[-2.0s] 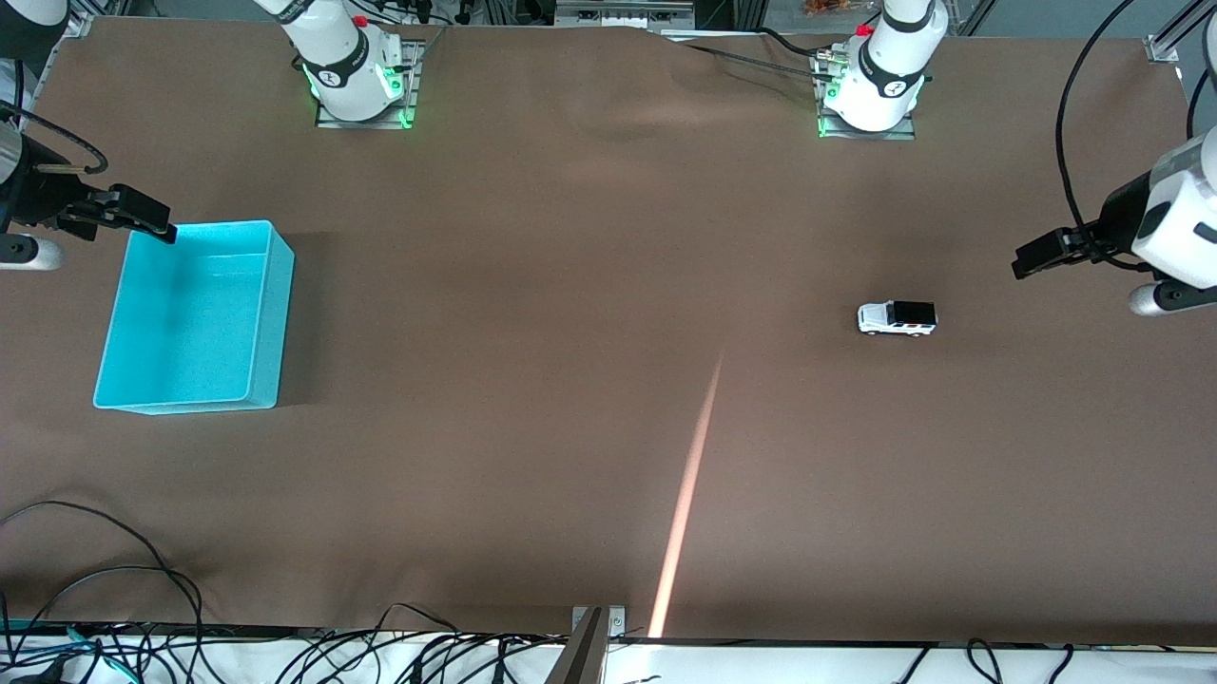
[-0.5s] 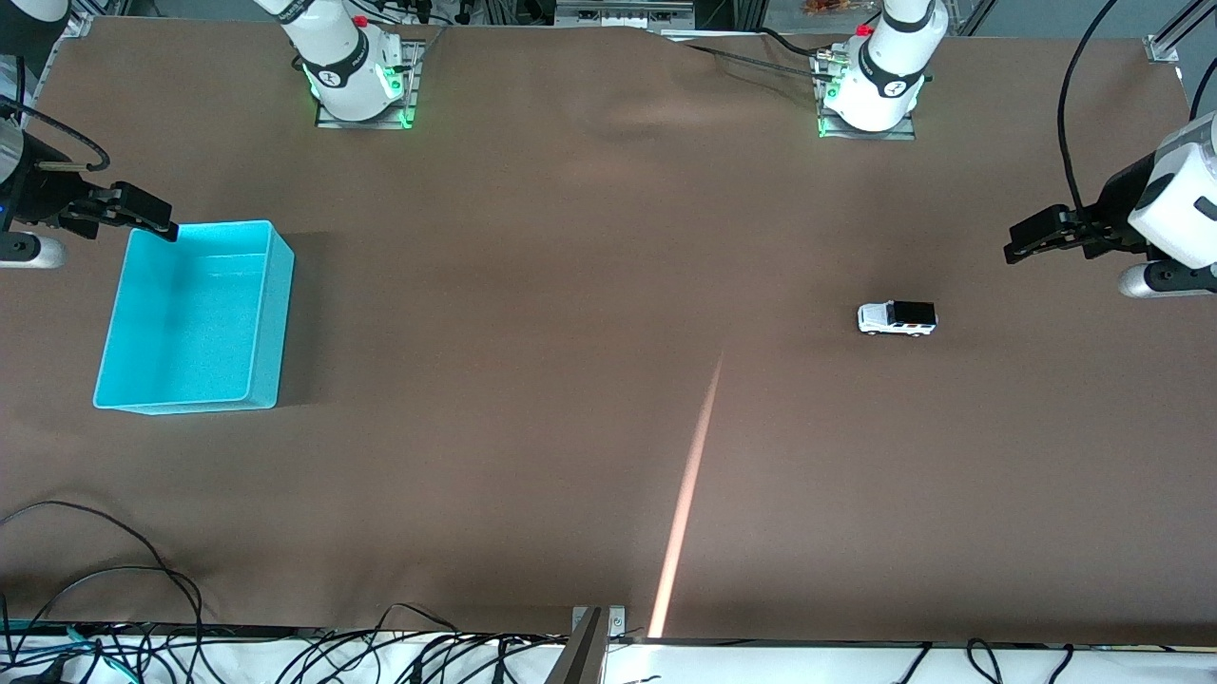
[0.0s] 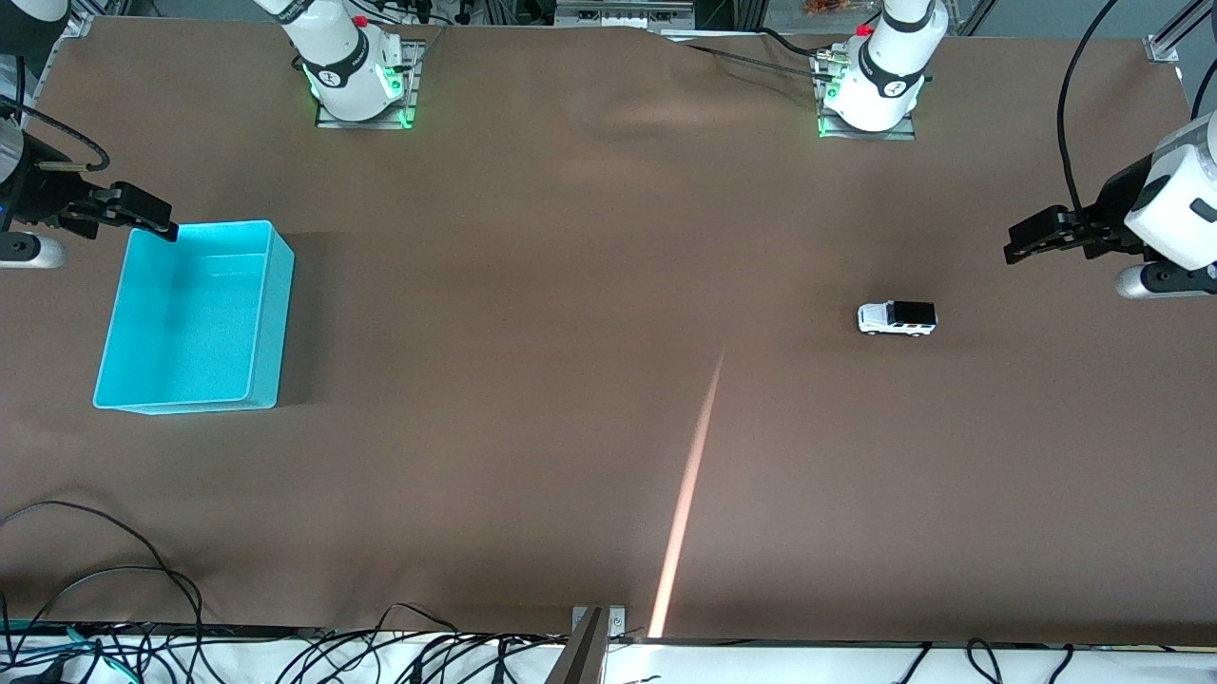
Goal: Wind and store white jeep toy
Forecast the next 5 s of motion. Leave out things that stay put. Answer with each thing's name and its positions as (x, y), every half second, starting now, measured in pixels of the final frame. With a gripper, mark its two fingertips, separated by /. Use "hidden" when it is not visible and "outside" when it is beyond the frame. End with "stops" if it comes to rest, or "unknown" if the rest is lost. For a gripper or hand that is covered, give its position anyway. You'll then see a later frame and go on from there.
robot's left gripper: (1009, 255)/(1082, 251) (1007, 254)/(1080, 251) (1006, 254)/(1079, 251) (1005, 253)/(1077, 249) (988, 282)/(1048, 251) (962, 323)/(996, 270) (923, 344)/(937, 290) (920, 350)/(917, 300) (920, 346)/(913, 299) (912, 334)/(908, 291) (908, 326)/(906, 304)

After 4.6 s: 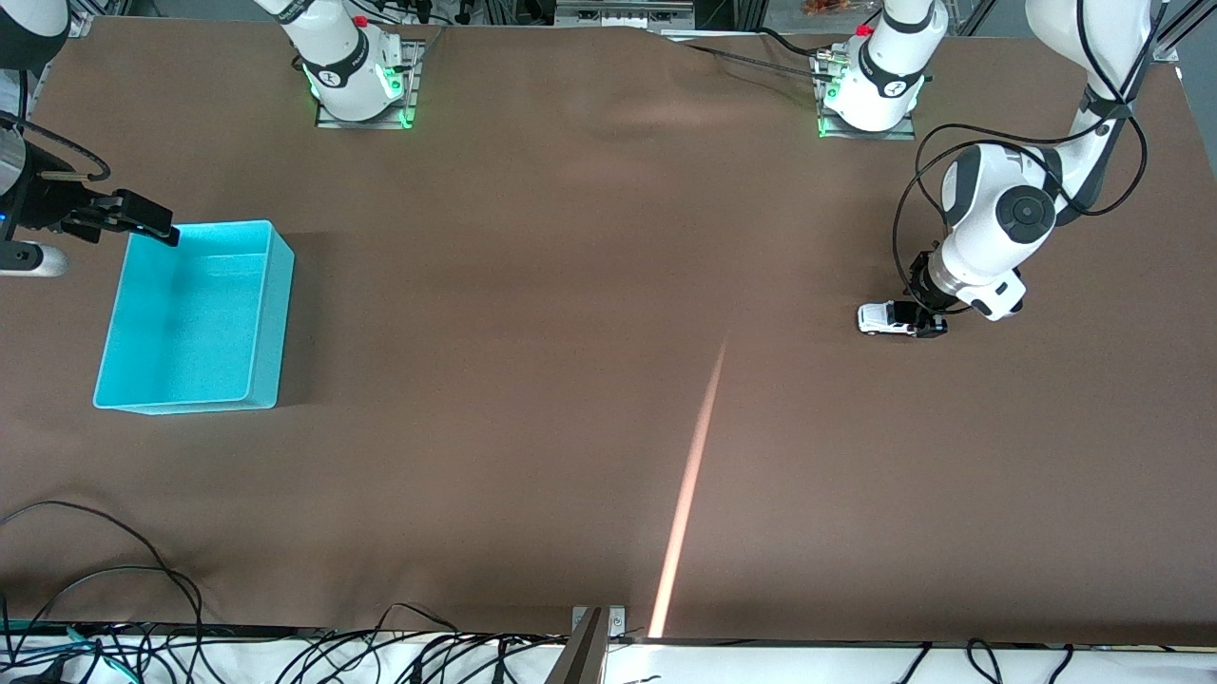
white toy jeep with black roof: (898, 319) (878, 320) (858, 321) (824, 310) (823, 312) (842, 313) (878, 318) (910, 322) (919, 322) (893, 320) (851, 317)
robot's left gripper: (910, 331)/(907, 295) (907, 328)/(905, 305) (869, 329)/(867, 306) (835, 316)/(831, 294) (834, 317)/(830, 295) (854, 321)/(851, 298) (892, 327)/(890, 304) (927, 331)/(925, 308) (938, 336)/(937, 309) (983, 353)/(980, 303) (992, 357)/(1005, 303)

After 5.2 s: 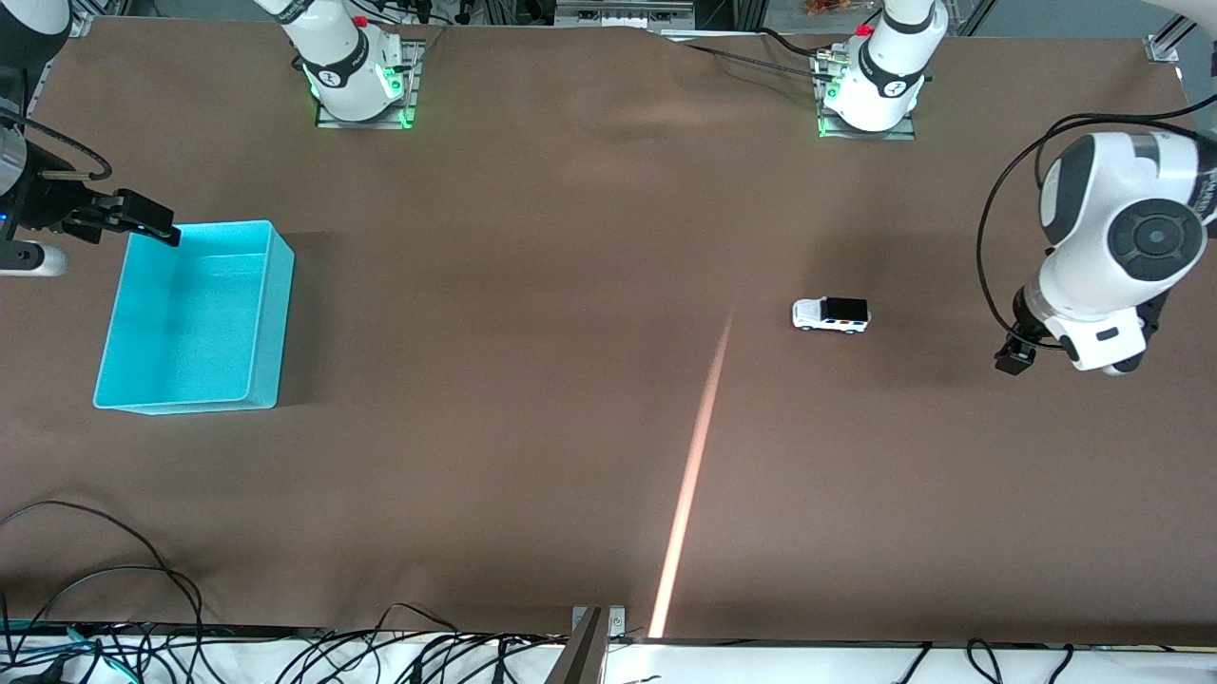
white toy jeep with black roof: (831, 315) (765, 310) (696, 305) (621, 300) (557, 297) (512, 295) (499, 293) stops
robot's left gripper: (1001, 357)/(1025, 303) (1025, 343)/(1077, 301) (1024, 330)/(1091, 310) (1004, 332)/(1074, 322) (1010, 305)/(1080, 296) (1008, 290)/(1079, 280) stops
robot's right gripper: (102, 237)/(174, 239) (102, 237)/(174, 239) (102, 236)/(174, 239) (101, 237)/(173, 240) (101, 238)/(173, 241) (103, 240)/(175, 243) (110, 242)/(185, 243) (123, 239)/(201, 242) (118, 241)/(195, 245) (110, 241)/(187, 246) (111, 247)/(186, 253)

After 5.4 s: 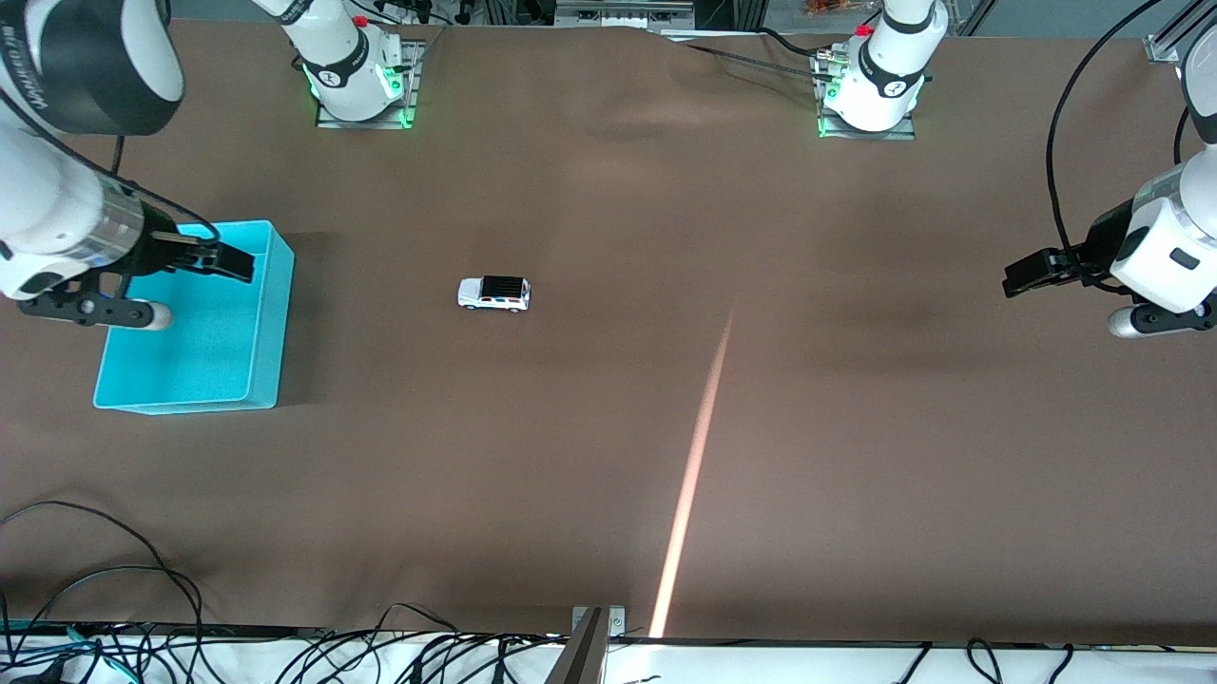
robot's right gripper: (188, 267)/(258, 276) (215, 264)/(281, 278) (245, 280)/(304, 301) (317, 284)/(360, 322) (388, 298)/(407, 349) (438, 283)/(444, 335) (461, 262)/(459, 312) (484, 256)/(482, 303) (487, 267)/(487, 312) (490, 267)/(493, 311) (493, 286)/(492, 311)

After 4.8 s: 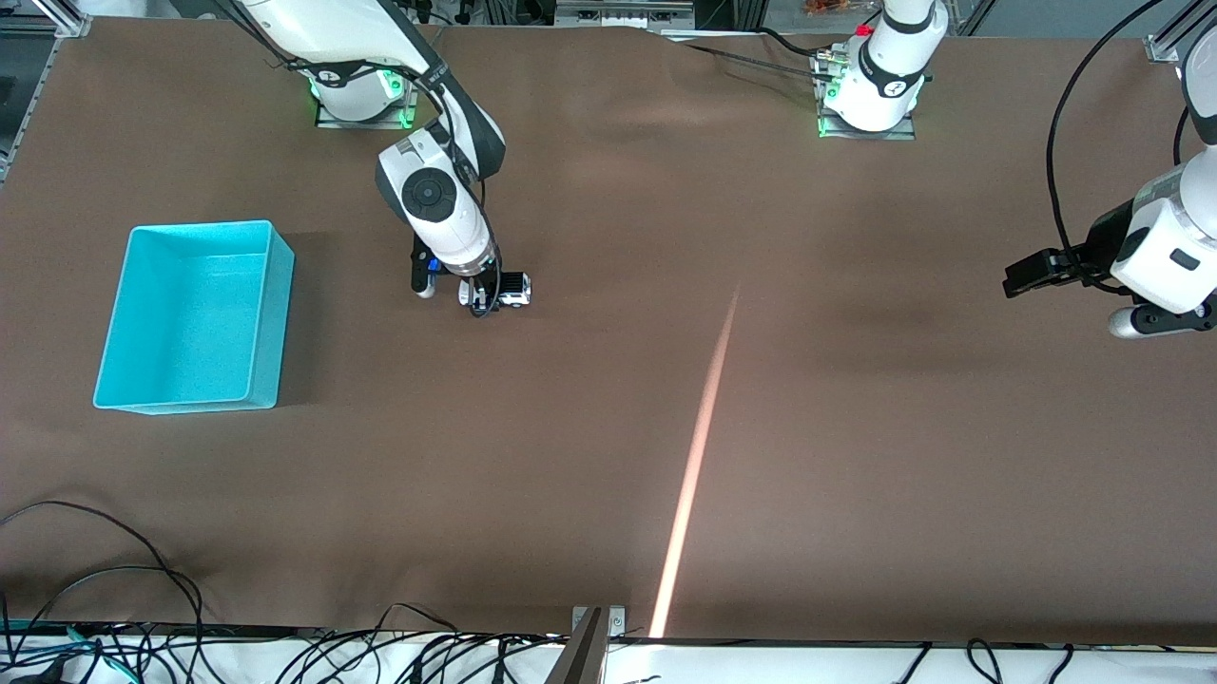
white toy jeep with black roof: (494, 291) (464, 321) (399, 306) (325, 280) (254, 266) (190, 273) (179, 296) (200, 311) (209, 315) stops
robot's right gripper: (497, 279)/(497, 305) (473, 306)/(472, 332) (397, 319)/(403, 346) (309, 278)/(324, 304) (249, 256)/(273, 276) (161, 258)/(187, 272) (169, 294)/(194, 307) (190, 302)/(214, 314) (172, 293)/(217, 317) (142, 270)/(188, 299) (126, 241)/(176, 269)

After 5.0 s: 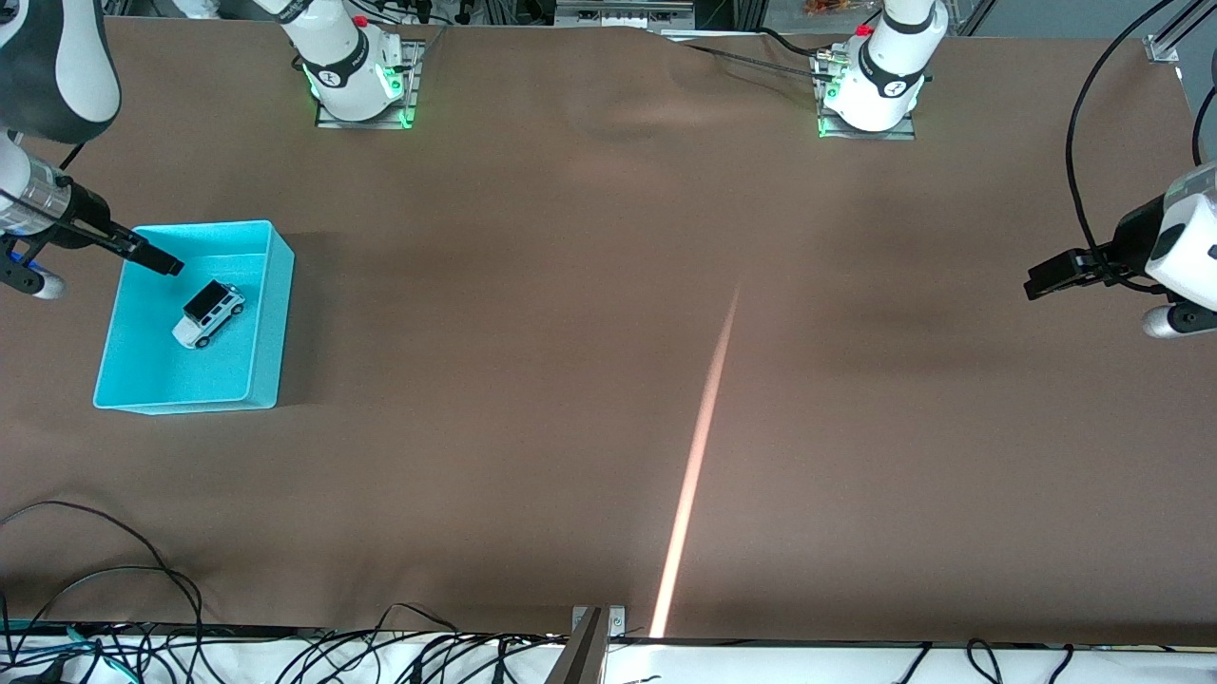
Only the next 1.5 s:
robot's left gripper: (1030, 291)/(1101, 279) (1016, 289)/(1082, 279) (1018, 252)/(1087, 242) (1020, 234)/(1090, 224)
robot's right gripper: (126, 241)/(176, 268) (111, 195)/(167, 217) (78, 181)/(140, 201) (91, 199)/(165, 209)

